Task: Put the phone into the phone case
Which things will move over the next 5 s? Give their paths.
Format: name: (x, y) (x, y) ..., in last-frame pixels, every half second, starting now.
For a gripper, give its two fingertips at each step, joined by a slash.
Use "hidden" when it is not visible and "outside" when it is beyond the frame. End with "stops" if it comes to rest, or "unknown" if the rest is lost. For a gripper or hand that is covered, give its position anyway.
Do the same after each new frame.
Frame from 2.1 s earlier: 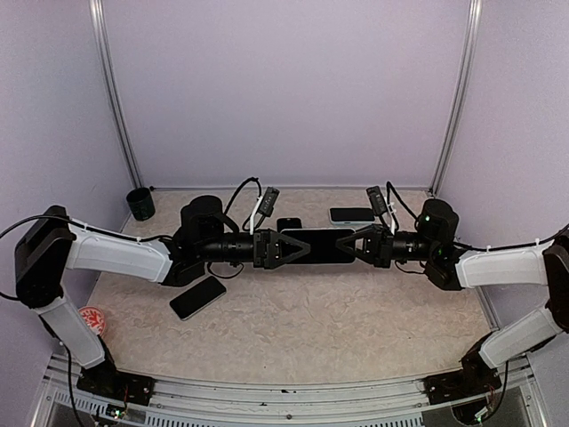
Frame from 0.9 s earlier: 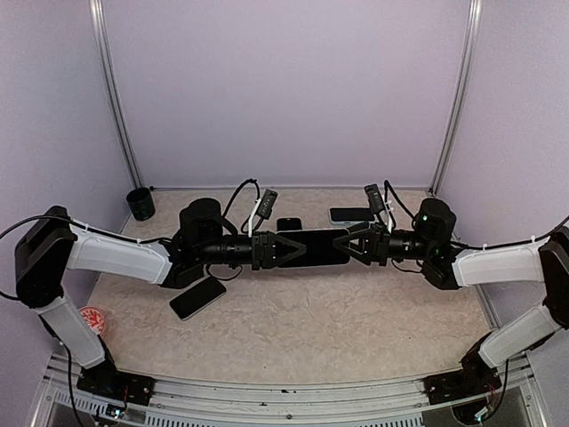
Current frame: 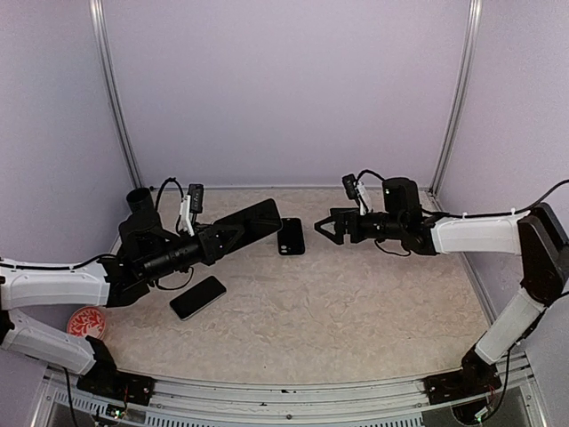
black smartphone: (247, 225) (226, 216) (227, 222) (227, 225) (226, 226) (226, 227) (232, 234) (246, 248) (251, 251) (256, 252) (260, 260)
black phone case: (291, 236) (291, 236) (291, 236) (291, 236) (289, 237) (289, 238) (293, 241) (295, 244) (296, 240) (301, 247) (301, 256)
robot's left gripper: (240, 228)/(241, 228) (219, 220)/(220, 219) (221, 225)/(222, 225) (221, 229)/(223, 228) (221, 230)/(222, 230) (221, 230)/(222, 230) (225, 234)/(227, 234) (244, 246)/(246, 246) (247, 254)/(249, 253) (250, 243)/(251, 243) (256, 261)/(257, 261)
robot's right gripper: (316, 226)/(336, 221) (300, 240)/(323, 237) (297, 242)/(315, 238) (298, 242)/(310, 240) (298, 239)/(303, 238) (301, 239)/(302, 238) (308, 245)/(309, 244) (308, 241)/(308, 241) (310, 234)/(310, 234) (315, 237)/(315, 237) (311, 247)/(312, 247)

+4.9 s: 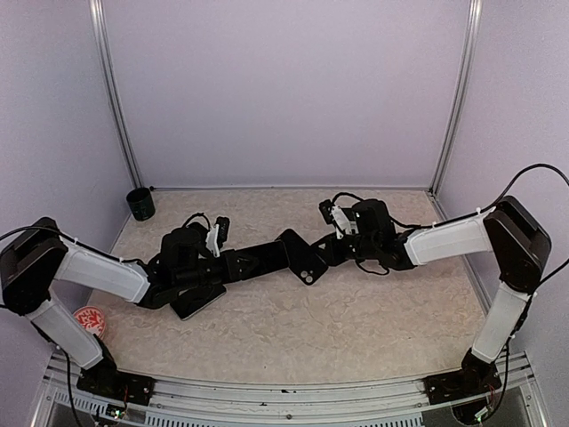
black smartphone: (260, 260) (265, 262) (267, 265) (269, 266) (271, 267) (279, 273) (286, 278) (290, 274) (295, 284) stops
black phone case: (301, 256) (297, 257) (296, 286) (295, 289) (294, 291) (294, 292) (294, 292) (294, 292) (293, 293) stops
robot's left gripper: (255, 261)/(257, 260) (261, 263)/(262, 263) (261, 266)/(262, 265) (260, 264)/(261, 264) (262, 268)/(263, 268) (274, 269)/(275, 269) (280, 278)/(281, 278) (285, 273)/(286, 272) (288, 282)/(289, 281) (291, 285)/(292, 284) (292, 286)/(293, 285)
robot's right gripper: (312, 248)/(312, 248) (307, 247)/(308, 247) (304, 271)/(305, 270) (302, 278)/(305, 275) (306, 266)/(318, 257) (322, 285)/(338, 283) (320, 280)/(337, 280) (315, 287)/(332, 287) (312, 288)/(330, 287) (309, 292)/(327, 291) (310, 293)/(330, 292)

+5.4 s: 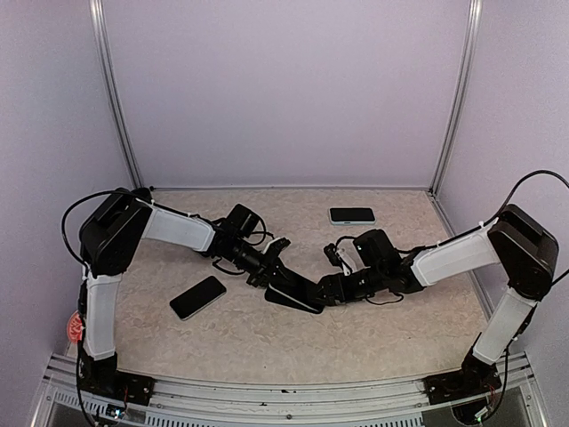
black smartphone: (296, 288) (296, 289) (296, 290) (302, 288) (309, 281) (311, 273) (310, 270) (311, 269) (310, 268) stops
black phone case: (295, 297) (295, 297) (295, 298) (300, 296) (307, 290) (310, 283) (311, 281) (312, 280) (313, 279) (310, 275) (308, 270)
robot's left gripper: (293, 287)/(294, 286) (292, 288)/(294, 287) (293, 290)/(294, 288) (295, 289)/(296, 287) (303, 279)/(304, 278) (303, 273)/(303, 272) (303, 271)/(304, 269) (304, 271)/(305, 269) (304, 269)/(305, 268) stops
robot's right gripper: (308, 299)/(328, 297) (307, 298)/(327, 297) (306, 297)/(326, 296) (308, 293)/(330, 292) (324, 273)/(345, 275) (323, 275)/(342, 277) (316, 276)/(331, 280) (315, 273)/(325, 278) (315, 270)/(322, 276) (315, 268)/(318, 272) (314, 266)/(317, 270)

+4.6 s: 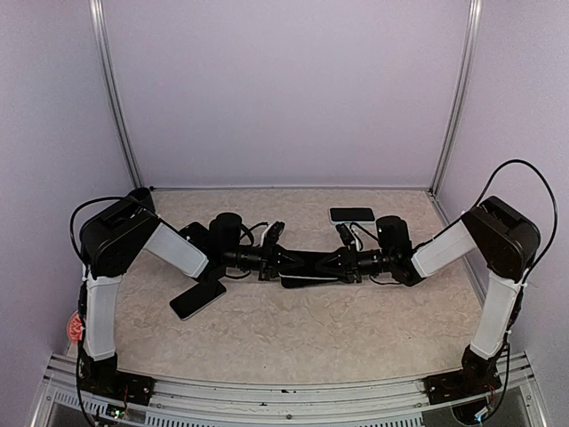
black phone case: (309, 273) (308, 269) (306, 268) (306, 270) (309, 272) (312, 273) (314, 272) (315, 271) (316, 270) (316, 268) (318, 261)
robot's left gripper: (303, 266)/(304, 265) (303, 270)/(304, 265) (300, 268)/(302, 260) (288, 263)/(292, 254) (277, 258)/(283, 248) (279, 257)/(286, 248) (290, 261)/(293, 254) (295, 266)/(297, 262) (296, 265)/(297, 264) (294, 265)/(297, 262) (293, 264)/(297, 259)
robot's right gripper: (315, 267)/(318, 272) (314, 267)/(314, 269) (313, 267)/(313, 268) (315, 269)/(315, 270) (318, 272)/(318, 273) (321, 271)/(321, 272) (324, 272)/(323, 272) (326, 271)/(325, 271) (325, 273)/(325, 273) (325, 273)/(324, 273) (329, 261)/(328, 261)

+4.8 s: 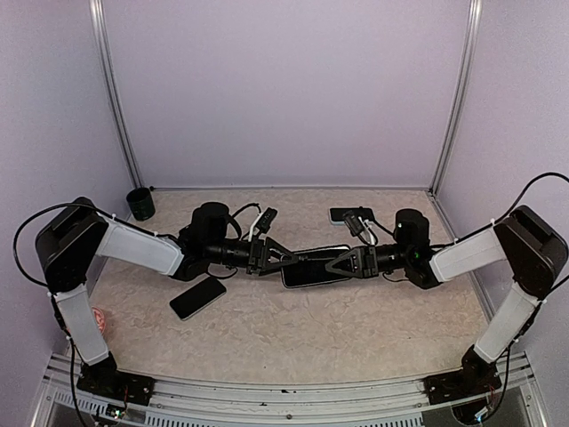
black smartphone: (317, 266) (319, 257) (321, 255) (324, 255) (326, 256) (328, 257) (327, 258) (328, 258) (331, 256) stops
black phone case: (317, 266) (319, 257) (321, 255) (324, 255) (326, 256) (328, 257) (327, 258) (328, 258) (331, 256) stops
robot's left gripper: (292, 264)/(297, 260) (297, 269)/(301, 264) (299, 269)/(302, 266) (300, 269)/(301, 268) (295, 266)/(297, 263) (292, 263)/(295, 259) (296, 260)/(297, 260) (292, 261)/(293, 260) (293, 266)/(298, 261) (304, 269)/(307, 267) (303, 268)/(304, 267)
robot's right gripper: (327, 267)/(326, 267) (329, 257)/(328, 257) (332, 256)/(331, 256) (333, 257)/(333, 256) (336, 258)/(336, 257) (337, 258)/(337, 258) (338, 259)/(337, 259) (339, 260)/(338, 260) (342, 258)/(341, 258) stops

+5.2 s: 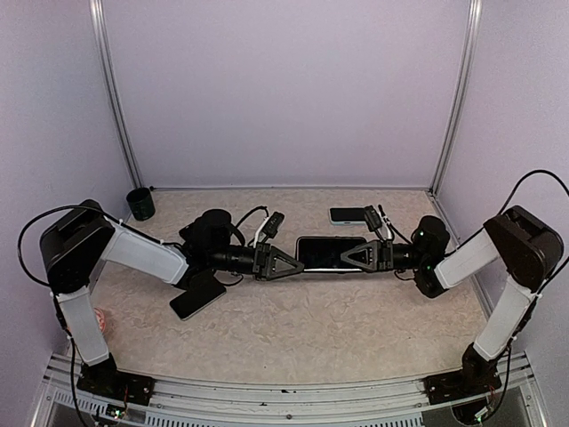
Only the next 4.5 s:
black smartphone: (332, 254) (334, 255) (338, 255) (345, 244) (352, 232) (356, 223) (357, 221) (358, 232) stops
black phone case: (332, 254) (334, 255) (338, 255) (345, 245) (352, 232) (356, 224) (357, 222) (358, 233) stops
robot's left gripper: (301, 268)/(302, 267) (285, 259)/(288, 253) (281, 257)/(287, 249) (276, 254)/(286, 248) (276, 251)/(288, 248) (275, 254)/(288, 252) (274, 250)/(287, 248) (272, 256)/(286, 253) stops
robot's right gripper: (342, 256)/(341, 257) (345, 256)/(344, 257) (345, 256)/(346, 257) (353, 246)/(354, 248) (361, 232)/(362, 234) (365, 224)/(366, 225) (364, 221)/(365, 223) (364, 232)/(366, 233) (363, 233)/(365, 236) (366, 231)/(371, 236)

